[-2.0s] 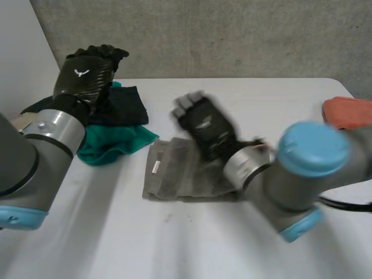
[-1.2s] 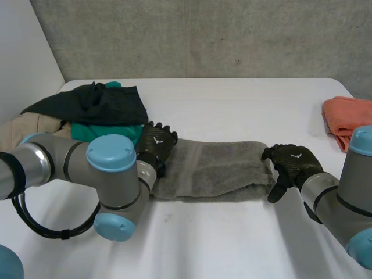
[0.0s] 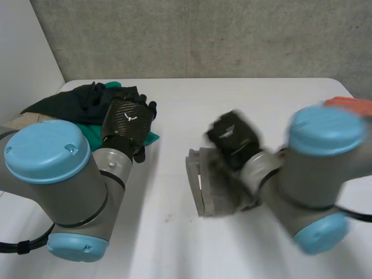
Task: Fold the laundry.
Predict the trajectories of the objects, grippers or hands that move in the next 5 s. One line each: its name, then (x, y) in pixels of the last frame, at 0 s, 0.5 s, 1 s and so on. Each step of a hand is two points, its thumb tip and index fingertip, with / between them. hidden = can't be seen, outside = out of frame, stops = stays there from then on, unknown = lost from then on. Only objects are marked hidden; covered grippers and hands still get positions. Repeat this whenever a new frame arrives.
gray towel: (224, 180) (220, 178) (220, 179) (221, 179) (219, 179) (212, 169) (267, 108) (323, 48) (354, 94) (358, 113) (358, 115)
left robot hand: (140, 159)/(153, 106) (159, 134)/(169, 76) (179, 151)/(193, 96) (202, 147)/(224, 89) (220, 143)/(266, 81) (222, 151)/(267, 88) (216, 145)/(261, 83) (210, 138)/(255, 77) (209, 144)/(253, 84) (214, 147)/(260, 85) (159, 97)/(182, 31)
right robot hand: (221, 160)/(208, 137) (238, 163)/(220, 108) (247, 170)/(227, 120) (253, 178)/(233, 127) (241, 218)/(220, 170) (236, 191)/(220, 159) (293, 125)/(282, 97) (350, 59)/(343, 36) outside outside (371, 93)/(357, 63)

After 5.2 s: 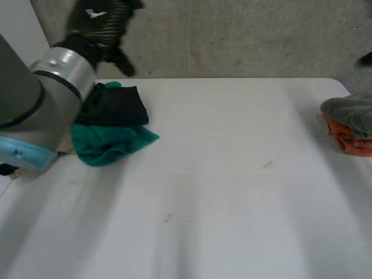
black shorts: (92, 106) (94, 106) (166, 160) (236, 217) (235, 220) (235, 220) (236, 220) (236, 192) (219, 93) (218, 154) (217, 163)
green towel: (109, 130) (110, 130) (114, 126) (116, 124) (106, 118) (57, 92) (51, 122) stops
tan shorts: (46, 138) (46, 138) (53, 138) (57, 138) stops
left robot hand: (130, 73)/(141, 5) (85, 110)/(91, 78) (140, 114)/(155, 67) (177, 134)/(207, 75) (101, 126)/(117, 92) (39, 63)/(37, 36) (132, 156)/(150, 114) (198, 171)/(215, 144) (175, 46)/(190, 26) (165, 163)/(184, 130) (139, 176)/(164, 119)
right robot hand: (371, 93)/(357, 63) (291, 185)/(266, 139) (305, 176)/(284, 128) (308, 172)/(287, 124) (269, 198)/(235, 157) (273, 195)/(238, 157) (282, 201)/(246, 158) (306, 195)/(269, 155) (296, 87)/(281, 61) (294, 207)/(271, 184) (321, 182)/(289, 133)

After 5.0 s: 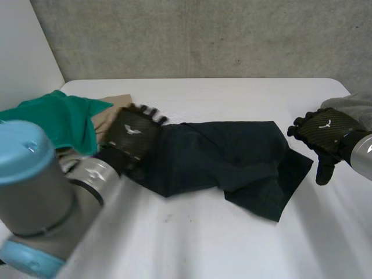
black shorts: (217, 163) (217, 163) (210, 162) (203, 161) (197, 160) (193, 159) (194, 147) (210, 78) (208, 115) (206, 133) (205, 137)
left robot hand: (139, 176)/(164, 119) (118, 178)/(138, 141) (170, 168)/(198, 123) (222, 158)/(258, 104) (229, 173)/(262, 119) (167, 226)/(183, 184) (182, 184)/(192, 157) (151, 42)/(164, 30) (160, 45)/(170, 19) (162, 88)/(172, 59) (159, 130)/(170, 103)
right robot hand: (321, 182)/(289, 133) (308, 189)/(286, 137) (314, 183)/(292, 132) (320, 176)/(299, 126) (308, 179)/(284, 132) (270, 198)/(235, 156) (260, 175)/(238, 149) outside (274, 61)/(262, 34) (273, 92)/(260, 65) (272, 130)/(257, 103)

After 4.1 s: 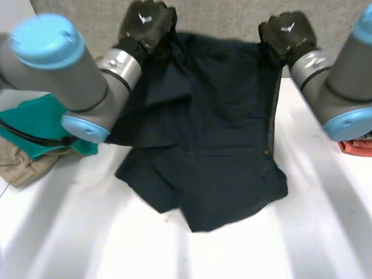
black shorts: (206, 129) (205, 133) (204, 138) (203, 142) (207, 147) (210, 151) (214, 156) (216, 153) (224, 177) (220, 170) (217, 163)
left robot hand: (164, 53)/(174, 23) (161, 96)/(171, 68) (158, 139)/(169, 112) (155, 181)/(167, 157) (155, 179)/(168, 154) (155, 176)/(169, 151) (156, 173)/(170, 148) (145, 176)/(155, 150) (141, 214)/(159, 183) (141, 212)/(157, 184) (140, 210)/(155, 184)
right robot hand: (274, 61)/(262, 34) (273, 99)/(259, 72) (272, 137)/(257, 111) (271, 176)/(255, 149) (270, 173)/(255, 149) (269, 170)/(255, 148) (269, 167)/(255, 147) (270, 166)/(257, 145) (299, 210)/(275, 186) (295, 205)/(272, 181) (291, 199)/(270, 175)

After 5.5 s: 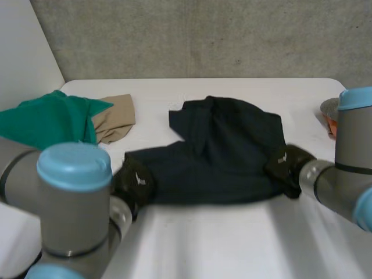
black shorts: (213, 156) (213, 176) (212, 180) (210, 179) (209, 176) (210, 173) (224, 152) (233, 162) (221, 17) (215, 89) (209, 161)
left robot hand: (140, 208)/(153, 185) (174, 152)/(203, 116) (170, 144)/(195, 113) (158, 148)/(171, 127) (141, 198)/(156, 152) (134, 232)/(149, 191) (113, 195)/(133, 156) (142, 106)/(156, 81) outside outside (128, 221)/(143, 195)
right robot hand: (287, 193)/(267, 170) (294, 214)/(272, 189) (294, 221)/(271, 196) (292, 224)/(269, 199) (287, 207)/(266, 181) (288, 194)/(267, 169) (324, 164)/(303, 134) (314, 109)/(291, 87) outside outside (289, 210)/(269, 186)

